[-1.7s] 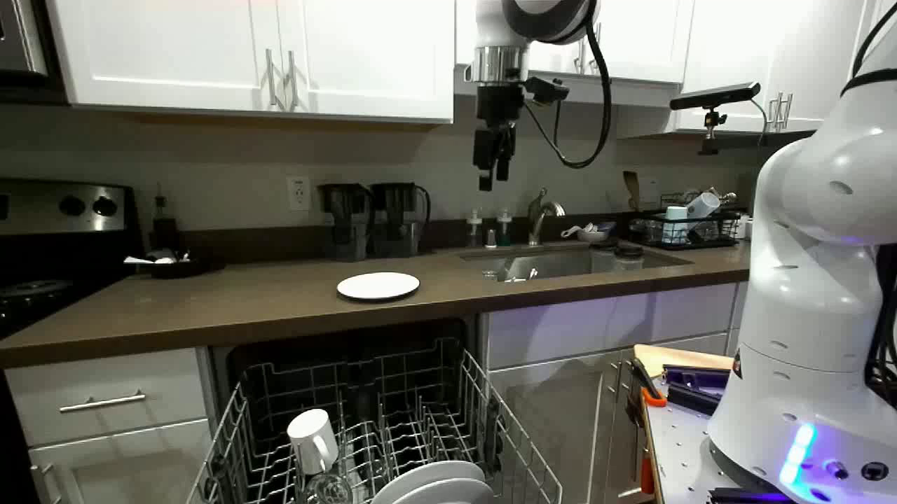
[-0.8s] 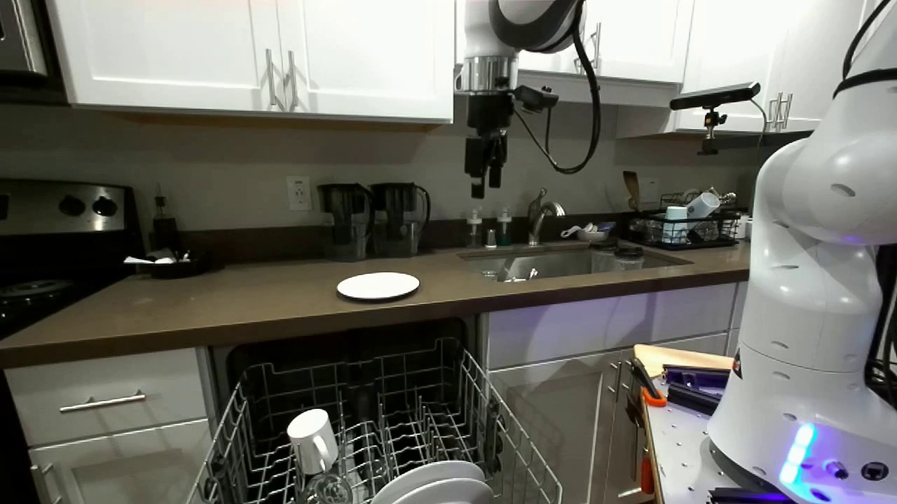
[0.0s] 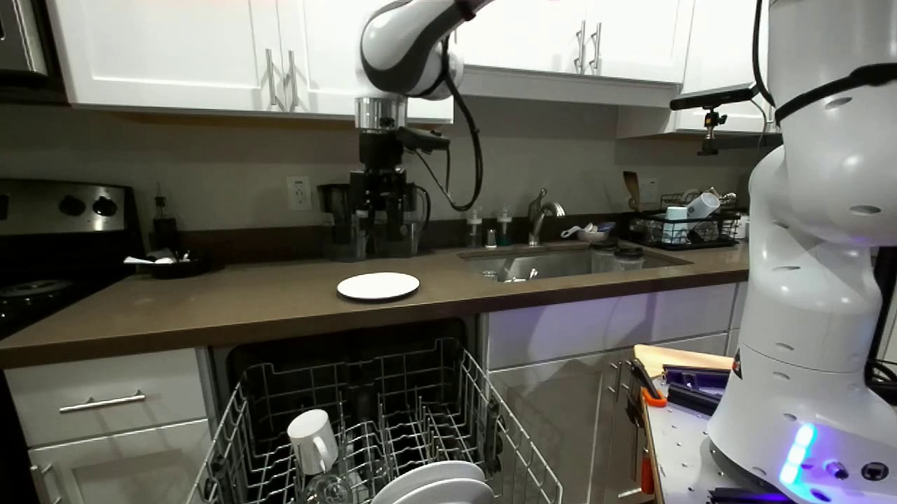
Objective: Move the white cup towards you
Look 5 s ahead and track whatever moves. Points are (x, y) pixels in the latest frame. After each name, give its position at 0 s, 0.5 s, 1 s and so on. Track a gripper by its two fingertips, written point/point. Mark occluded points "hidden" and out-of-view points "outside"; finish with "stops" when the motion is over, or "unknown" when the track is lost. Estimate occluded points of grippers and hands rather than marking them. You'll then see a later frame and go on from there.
gripper: (393, 223)/(367, 231) (331, 258)/(301, 269) (317, 284)/(287, 298) (314, 288)/(282, 302) (310, 339)/(271, 358) (306, 373)/(258, 395) (331, 407)/(286, 429) (330, 412)/(284, 433) (333, 423)/(288, 445) (334, 423)/(294, 443) (325, 430)/(306, 440)

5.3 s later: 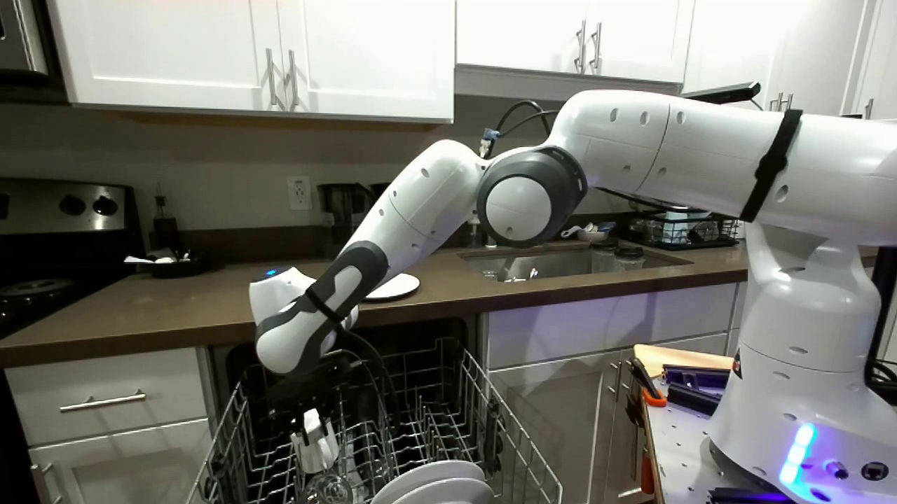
white cup: (313, 441) (313, 441) (314, 442) (313, 441) (306, 434) (305, 426) (307, 421) (311, 417) (315, 418) (325, 422) (344, 428)
gripper: (324, 433)/(309, 441) (327, 443)/(313, 451) (325, 447)/(317, 451) (324, 448)/(316, 452) (315, 440)/(307, 445) (315, 433)/(307, 438) (315, 427)/(307, 431) (320, 421)/(312, 425) (324, 423)/(315, 427) (332, 427)/(323, 431) (353, 434)/(344, 437)

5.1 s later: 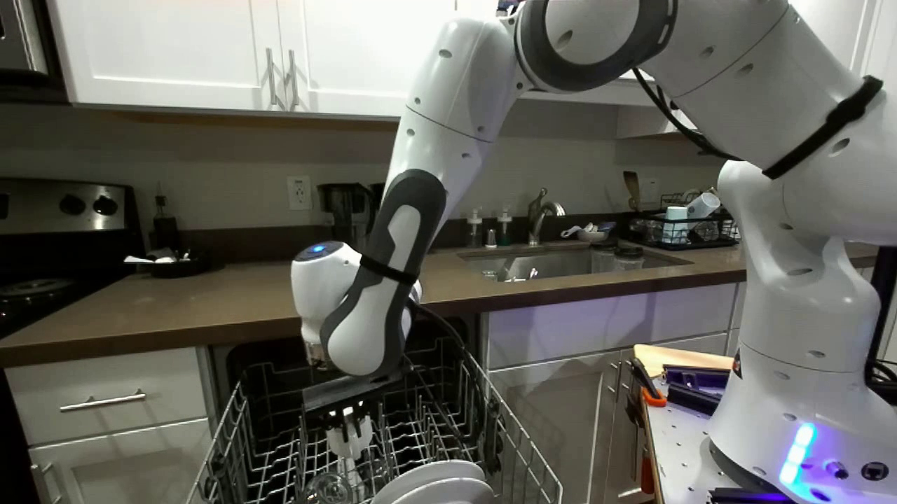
white cup: (348, 428) (364, 421) (371, 417) (372, 417) (374, 417) (371, 420) (367, 424) (367, 428) (366, 432) (364, 438) (363, 442)
gripper: (356, 434)/(348, 438) (374, 429)/(366, 432) (382, 426)/(374, 428) (385, 429)/(376, 431) (386, 427)/(378, 428) (378, 428)/(370, 429) (375, 431)/(366, 433) (375, 433)/(366, 435) (375, 438)/(366, 440) (371, 444)/(363, 446) (371, 449)/(363, 451)

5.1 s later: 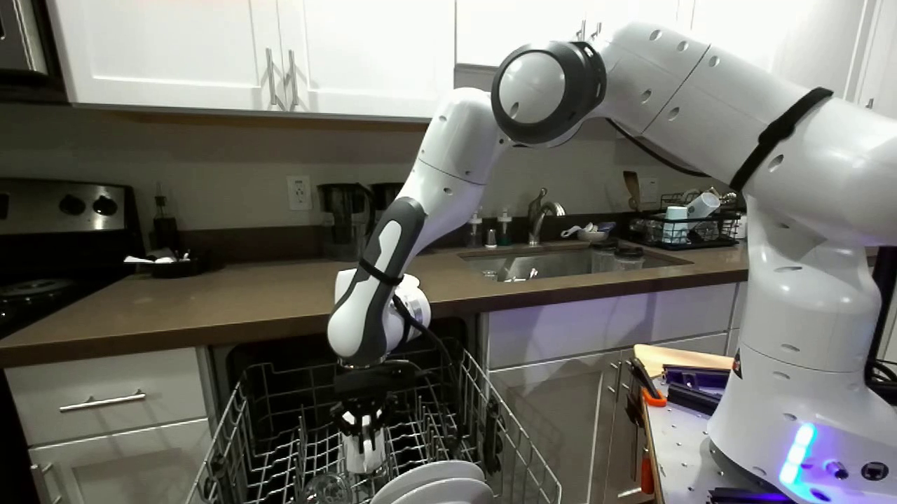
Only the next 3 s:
gripper: (371, 449)/(363, 451) (371, 449)/(362, 451) (370, 449)/(362, 451) (372, 448)/(360, 452) (379, 442)/(344, 450) (381, 430)/(335, 441) (376, 422)/(331, 434)

